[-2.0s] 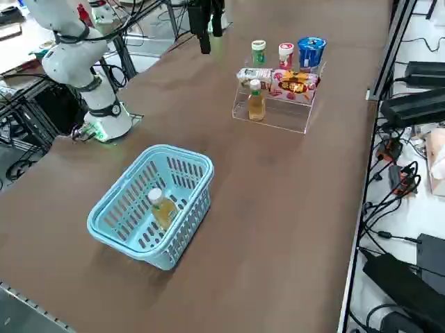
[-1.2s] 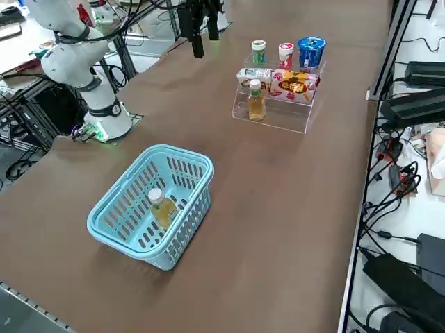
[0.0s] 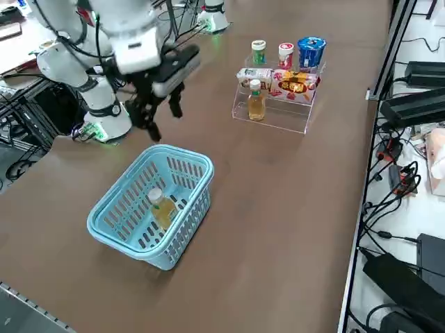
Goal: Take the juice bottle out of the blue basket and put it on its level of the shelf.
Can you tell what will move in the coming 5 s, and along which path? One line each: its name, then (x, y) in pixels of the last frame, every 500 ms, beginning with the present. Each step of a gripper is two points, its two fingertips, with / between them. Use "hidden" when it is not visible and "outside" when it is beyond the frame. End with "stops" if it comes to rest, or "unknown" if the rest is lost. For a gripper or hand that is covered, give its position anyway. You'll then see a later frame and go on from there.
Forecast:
juice bottle with white cap: (163, 210) (163, 210) (163, 210) (163, 210) (163, 210) (163, 210) (164, 210) (165, 211) (164, 211) (164, 211) (156, 196)
gripper: (156, 139)/(179, 116) (142, 174)/(164, 149) (144, 196)/(163, 171) (146, 205)/(164, 180) (145, 211)/(164, 186) (147, 213)/(165, 190) (148, 214)/(165, 192) (150, 213)/(165, 194) (153, 211)/(163, 197) (153, 211)/(164, 197) (145, 201)/(155, 186)

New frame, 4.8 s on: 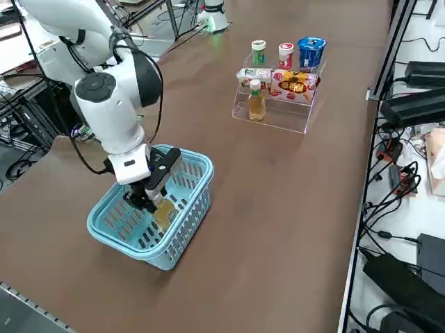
juice bottle with white cap: (163, 211) (149, 181) (154, 150) (177, 119) (205, 111) (232, 103) (254, 99) (269, 98) (276, 98) stops
gripper: (152, 210)/(162, 196) (135, 184)/(145, 168) (131, 146)/(142, 129) (170, 110)/(175, 96) (208, 94)/(204, 82) (237, 86)/(229, 77) (266, 90)/(254, 84) (281, 89)/(268, 84) (283, 87)/(270, 82) (283, 89)/(270, 85) (286, 89)/(273, 86)

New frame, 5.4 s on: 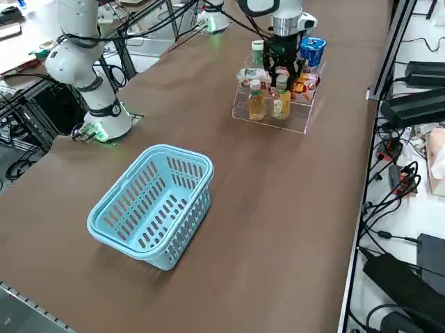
gripper: (289, 90)/(276, 87) (290, 92)/(277, 89) (291, 94)/(278, 91) (291, 97)/(278, 95) (295, 97)/(278, 94) (303, 85)/(279, 82) (304, 61)/(278, 55) (292, 47)/(274, 36) (265, 42)/(262, 27) (227, 41)/(235, 25) (200, 40)/(212, 24)

